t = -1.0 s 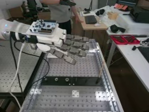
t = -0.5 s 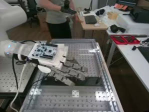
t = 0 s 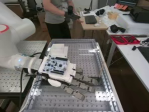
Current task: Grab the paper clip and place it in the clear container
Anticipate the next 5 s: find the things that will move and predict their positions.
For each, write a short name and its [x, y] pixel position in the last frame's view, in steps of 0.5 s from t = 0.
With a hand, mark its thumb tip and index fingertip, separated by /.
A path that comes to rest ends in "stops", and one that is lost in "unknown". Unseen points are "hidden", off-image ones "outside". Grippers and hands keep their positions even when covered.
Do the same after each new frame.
five-fingered robot hand: [76, 73]/[82, 73] [77, 83]/[83, 85] [76, 88]/[82, 90] [77, 90]/[83, 92] [79, 90]/[85, 91] [78, 91]/[84, 92] [78, 91]/[83, 92] [78, 91]/[84, 93] [77, 81]/[83, 81] [75, 67]/[82, 67] [75, 53]/[82, 52]
human hand in black glove on the left: [76, 18]/[80, 17] [76, 21]/[80, 22] [76, 23]/[80, 23] [77, 23]/[81, 24] [78, 24]/[81, 24] [77, 24]/[81, 25] [77, 24]/[81, 25] [77, 25]/[81, 26] [77, 20]/[80, 21] [76, 15]/[80, 14] [76, 10]/[80, 9]

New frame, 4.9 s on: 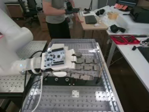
five-fingered robot hand: [74, 56]/[81, 56] [77, 39]/[84, 37] [81, 29]/[88, 27] [89, 34]/[95, 32] [92, 38]/[98, 37] [91, 35]/[98, 34] [88, 30]/[96, 28] [81, 17]/[93, 14] [74, 5]/[89, 1] [72, 4]/[88, 1] [72, 5]/[88, 2]
human hand in black glove on the left: [75, 10]/[79, 9] [76, 8]/[80, 7] [78, 7]/[82, 6] [82, 10]/[86, 10] [84, 10]/[88, 10] [80, 6]/[85, 5] [78, 2]/[82, 1] outside outside outside outside
bare human hand on the right: [77, 23]/[83, 22] [77, 23]/[83, 22] [77, 23]/[83, 22] [77, 23]/[83, 22] [78, 22]/[84, 21] [82, 20]/[87, 20] [85, 19]/[90, 18] [85, 19]/[90, 19] [85, 19]/[91, 19] [85, 19]/[91, 18] [80, 19]/[84, 17]

